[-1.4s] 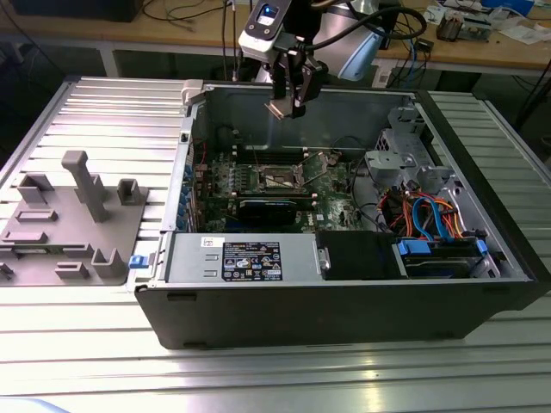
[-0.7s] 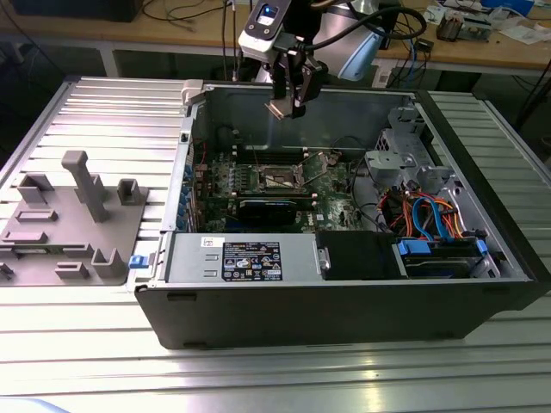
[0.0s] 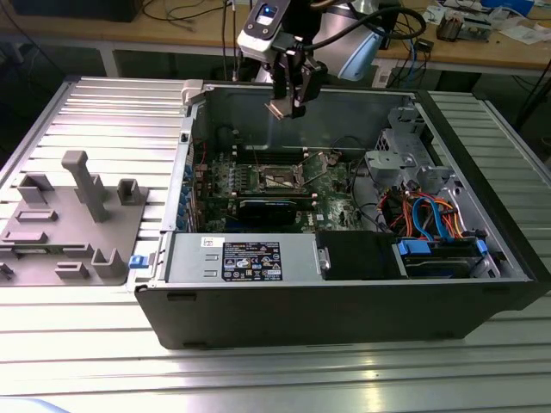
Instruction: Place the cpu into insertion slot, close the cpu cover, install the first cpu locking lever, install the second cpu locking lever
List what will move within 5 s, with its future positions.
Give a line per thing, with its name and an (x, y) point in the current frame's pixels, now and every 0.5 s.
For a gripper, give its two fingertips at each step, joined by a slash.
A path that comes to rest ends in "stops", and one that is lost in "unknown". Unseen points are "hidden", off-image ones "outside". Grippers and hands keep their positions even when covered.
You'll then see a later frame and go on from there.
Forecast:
gripper: (295, 116)/(280, 101) (294, 117)/(282, 102) (293, 119)/(284, 103) (292, 120)/(285, 104) (291, 121)/(286, 105) (290, 122)/(287, 106) (290, 124)/(287, 108) stops

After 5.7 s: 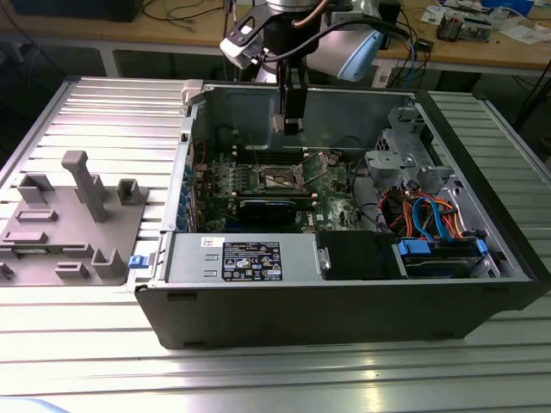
silver CPU chip: (288, 123) (288, 125) (287, 127) (287, 129) (287, 131) (287, 134) (287, 138) (287, 140) (286, 144) (286, 149) (285, 152)
gripper: (290, 133)/(286, 118) (289, 135)/(286, 119) (289, 137)/(286, 122) (289, 139)/(286, 124) (289, 141)/(286, 126) (289, 144)/(286, 129) (289, 147)/(286, 132) (288, 150)/(286, 135) (288, 153)/(285, 138) (287, 158)/(285, 143) (286, 162)/(284, 147)

